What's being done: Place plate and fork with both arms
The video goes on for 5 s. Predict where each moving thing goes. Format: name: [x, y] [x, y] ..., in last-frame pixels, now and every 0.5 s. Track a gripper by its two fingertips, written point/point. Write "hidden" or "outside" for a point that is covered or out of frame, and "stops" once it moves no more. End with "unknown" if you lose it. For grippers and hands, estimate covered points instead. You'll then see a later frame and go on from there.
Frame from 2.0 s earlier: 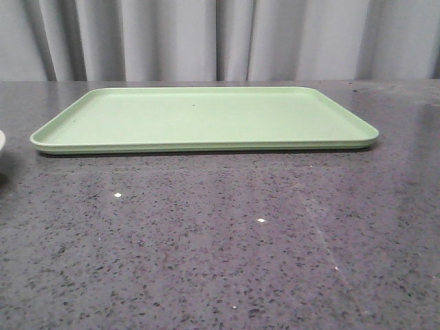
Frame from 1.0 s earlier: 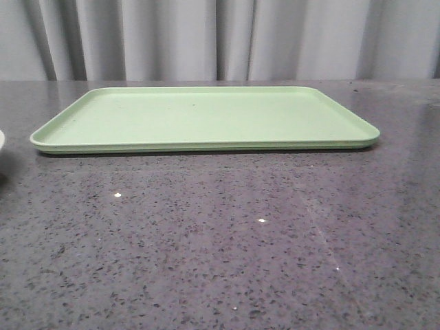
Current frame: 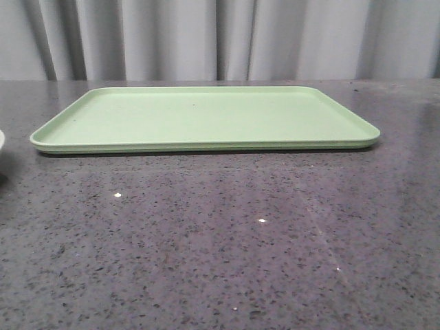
pale pink plate: [1, 142] [1, 142] [1, 142] [1, 142] [1, 142] [2, 141] [3, 138] [6, 138] [1, 142] [43, 83] [85, 23]
robot's left gripper: outside outside outside outside outside outside outside outside outside outside [2, 11]/[4, 10]

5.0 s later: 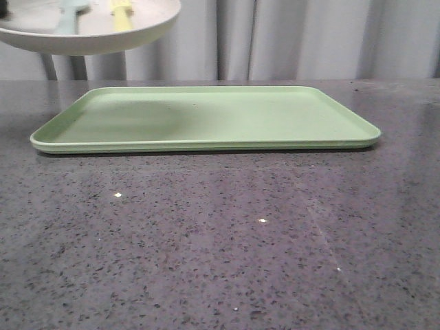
pale pink plate: [85, 23] [141, 62] [196, 101] [208, 110] stops
yellow fork: [122, 14] [173, 56] [224, 98] [234, 106] [234, 107] [234, 107] [234, 107] [234, 107] [234, 107] [237, 107] [251, 99]
light blue spoon: [69, 16] [126, 56] [183, 96] [195, 105] stops
robot's left gripper: [2, 11]/[4, 10] [136, 58]/[138, 57] [141, 92]/[149, 87] [128, 78]/[145, 69] outside outside stops
robot's right gripper: outside outside outside outside outside outside outside/[303, 4] [230, 76]/[269, 77] [230, 104]/[268, 104] [230, 106]/[268, 106] [243, 111]/[251, 111]

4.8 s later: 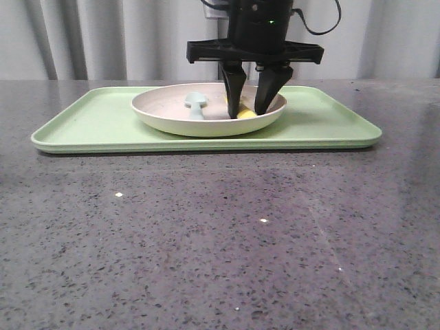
yellow fork: [241, 108] [265, 85] [290, 62] [315, 39] [318, 83] [320, 118] stops
robot's right gripper: [235, 111]/[260, 111] [244, 111]/[250, 111] [247, 62]/[254, 62] [311, 48]/[317, 49] [328, 100]/[334, 100] [320, 101]/[343, 101] [334, 69]/[360, 69] [394, 29]/[424, 34] outside outside outside

